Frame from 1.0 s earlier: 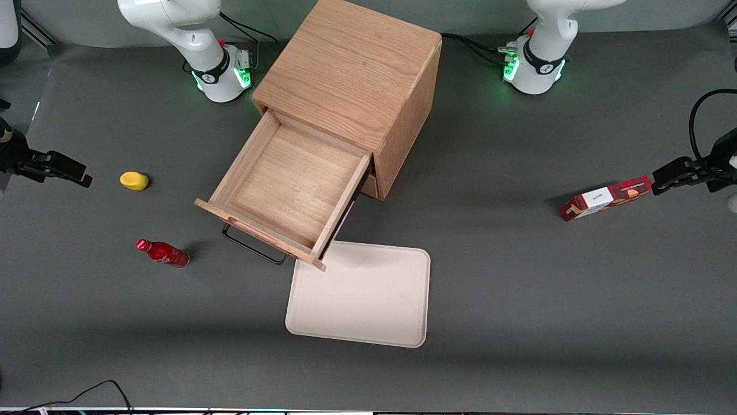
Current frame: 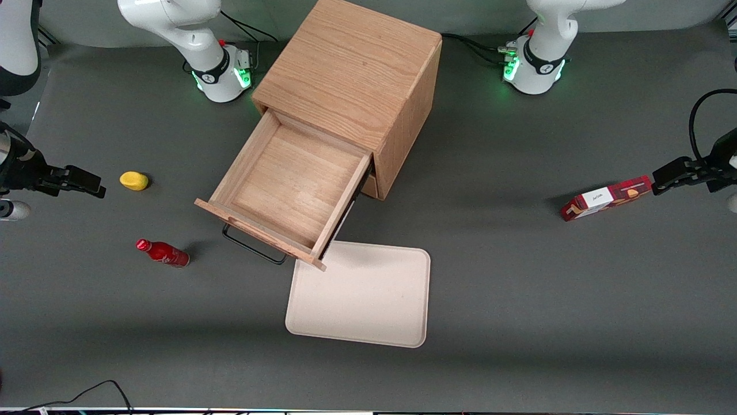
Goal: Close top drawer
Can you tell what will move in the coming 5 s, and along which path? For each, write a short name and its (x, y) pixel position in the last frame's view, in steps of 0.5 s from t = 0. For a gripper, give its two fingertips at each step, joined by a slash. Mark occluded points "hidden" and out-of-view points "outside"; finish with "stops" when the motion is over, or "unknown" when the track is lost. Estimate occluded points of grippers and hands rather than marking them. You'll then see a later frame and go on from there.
wooden top drawer with black handle: (293, 188) (293, 188) (293, 188) (293, 188) (293, 188) (293, 188) (293, 188) (293, 188) (295, 185) (300, 176) (308, 162)
gripper: (62, 193)/(104, 194) (85, 236)/(126, 230) (118, 261)/(151, 244) (168, 270)/(195, 246) (195, 275)/(218, 249) (213, 273)/(234, 247) (225, 270)/(245, 245) (236, 267)/(255, 241) (244, 265)/(262, 238) (255, 258)/(272, 231) (261, 245)/(278, 217)

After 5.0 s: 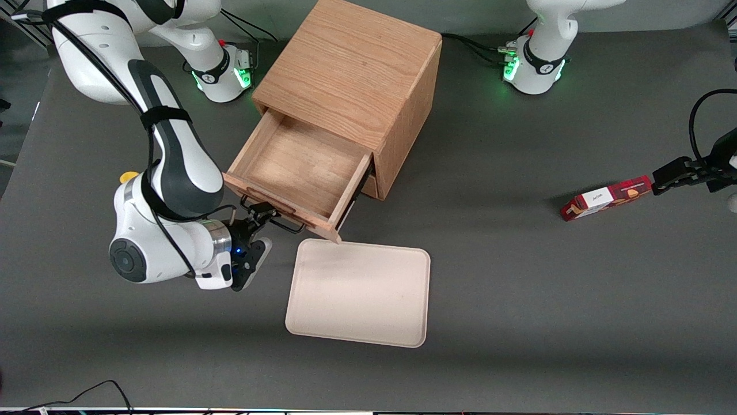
wooden top drawer with black handle: (309, 161) (318, 147) (325, 134) (332, 122) (338, 112) (340, 107) (343, 102) stops
gripper: (262, 244)/(278, 215) (270, 225)/(287, 196) (280, 215)/(298, 186) (286, 200)/(304, 172) (293, 184)/(312, 157) (297, 175)/(317, 148) (297, 174)/(317, 147) (295, 173)/(317, 146) (276, 179)/(299, 151) (166, 214)/(203, 200) (57, 196)/(99, 198)

